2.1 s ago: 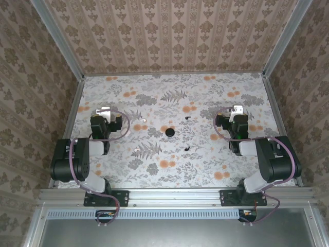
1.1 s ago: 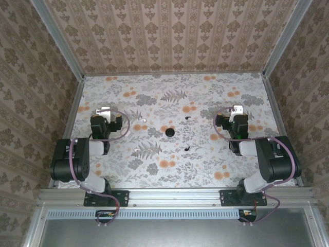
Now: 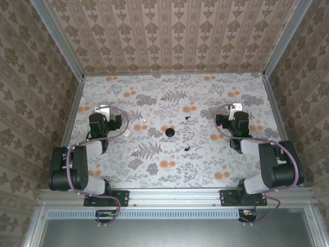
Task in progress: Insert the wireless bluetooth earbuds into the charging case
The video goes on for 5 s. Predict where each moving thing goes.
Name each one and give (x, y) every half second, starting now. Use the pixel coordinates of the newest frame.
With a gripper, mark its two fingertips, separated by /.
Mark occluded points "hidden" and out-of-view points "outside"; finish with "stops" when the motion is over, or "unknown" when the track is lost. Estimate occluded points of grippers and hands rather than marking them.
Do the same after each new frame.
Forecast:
round black charging case: (170, 132) (170, 132) (170, 132) (170, 132) (170, 132) (170, 132) (167, 130) (164, 129) (162, 128) (162, 126) (157, 118)
robot's left gripper: (99, 115)/(117, 115) (107, 112)/(123, 112) (119, 125)/(134, 124) (122, 126)/(136, 125) (124, 123)/(137, 121) (124, 122)/(136, 120) (129, 116)/(137, 115) (142, 119)/(149, 119) (155, 125)/(160, 125) (160, 126)/(162, 125) (157, 118)/(158, 118)
robot's right gripper: (219, 113)/(237, 113) (190, 112)/(208, 111) (166, 134)/(183, 131) (164, 133)/(177, 131) (165, 135)/(176, 133) (167, 135)/(175, 133) (165, 131)/(171, 127) (162, 133)/(167, 127) (161, 132)/(165, 125) (161, 132)/(165, 125) (161, 129)/(168, 120)

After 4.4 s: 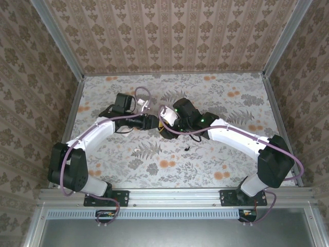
round black charging case: (162, 128) (158, 120) (153, 112) (155, 108) (160, 106) (162, 105) (163, 106) (164, 106) (166, 106) (167, 108) (169, 110)
robot's left gripper: (159, 126)/(162, 125) (160, 122)/(160, 122) (147, 109)/(148, 109) (152, 107)/(153, 107) (157, 104)/(157, 104) (159, 104)/(159, 104) (159, 104)/(159, 105) (157, 105)/(160, 106) (150, 104)/(155, 111) (165, 112)/(167, 122) (168, 108)/(169, 115)
robot's right gripper: (161, 131)/(165, 125) (161, 131)/(167, 122) (166, 115)/(175, 111) (163, 103)/(168, 104) (162, 102)/(165, 104) (163, 100)/(164, 101) (164, 103)/(165, 104) (165, 103)/(165, 103) (169, 104)/(170, 103) (171, 107)/(172, 106) (171, 108)/(171, 106)

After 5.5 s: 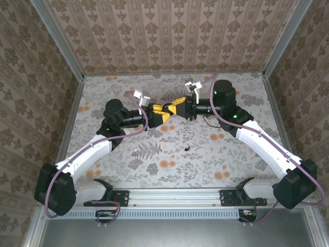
round black charging case: (168, 109) (168, 109) (168, 110) (166, 111) (163, 112) (160, 113) (159, 114) (158, 115) stops
robot's left gripper: (168, 111)/(169, 115) (168, 113)/(169, 114) (168, 115)/(168, 116) (166, 116)/(167, 117) (160, 116)/(161, 118) (159, 117)/(160, 119) (159, 119)/(160, 120) (159, 120)/(160, 121) (156, 120)/(157, 122) stops
robot's right gripper: (170, 107)/(171, 105) (170, 107)/(172, 104) (172, 103)/(175, 100) (171, 103)/(175, 101) (176, 102)/(181, 100) (181, 118)/(188, 117) (180, 137)/(187, 135) (183, 151)/(190, 145) (182, 144)/(184, 144) (186, 146)/(187, 146) (189, 149)/(190, 149)

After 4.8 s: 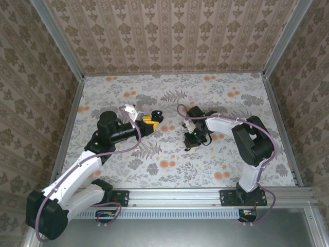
black earbud: (187, 149) (187, 150) (188, 151) (188, 152) (188, 152) (188, 152) (188, 152) (188, 152) hidden (173, 114) (167, 115)
robot's right gripper: (188, 148)/(189, 147) (191, 152)/(192, 152) (191, 149)/(197, 149) (185, 153)/(193, 151) (183, 152)/(191, 150) (185, 153)/(190, 151) (187, 152)/(189, 151) (184, 146)/(185, 146) (181, 132)/(182, 132) (175, 118)/(176, 118) (166, 116)/(167, 116)

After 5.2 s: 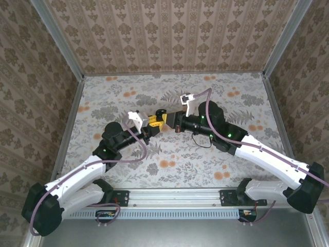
robot's right gripper: (164, 116)/(165, 116) (163, 113)/(164, 112) (167, 112)/(168, 112) (161, 117)/(162, 117) (160, 119)/(160, 118) (159, 120)/(161, 120) (159, 120)/(162, 119) (158, 119)/(163, 118) (158, 116)/(165, 114) (157, 117)/(164, 116) (157, 121)/(165, 120)

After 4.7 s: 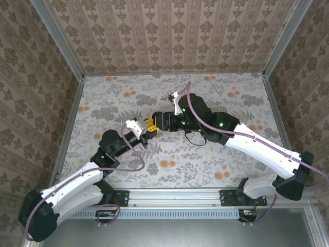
round black charging case: (157, 118) (157, 118) (157, 118) (157, 119) (158, 120) (160, 122) (162, 123) (164, 125) stops
robot's left gripper: (157, 122)/(159, 124) (157, 122)/(159, 124) (157, 122)/(159, 124) (157, 122)/(159, 124) (157, 123)/(159, 125) (160, 126)/(161, 128) (161, 127)/(162, 129) (164, 128)/(165, 131) stops
robot's right gripper: (156, 120)/(163, 119) (158, 121)/(165, 120) (158, 121)/(164, 120) (158, 120)/(164, 119) (159, 120)/(163, 119) (161, 121)/(164, 120) (163, 121)/(164, 120) (165, 122)/(166, 122) (165, 123)/(166, 123) (163, 125)/(166, 122) (160, 125)/(167, 120)

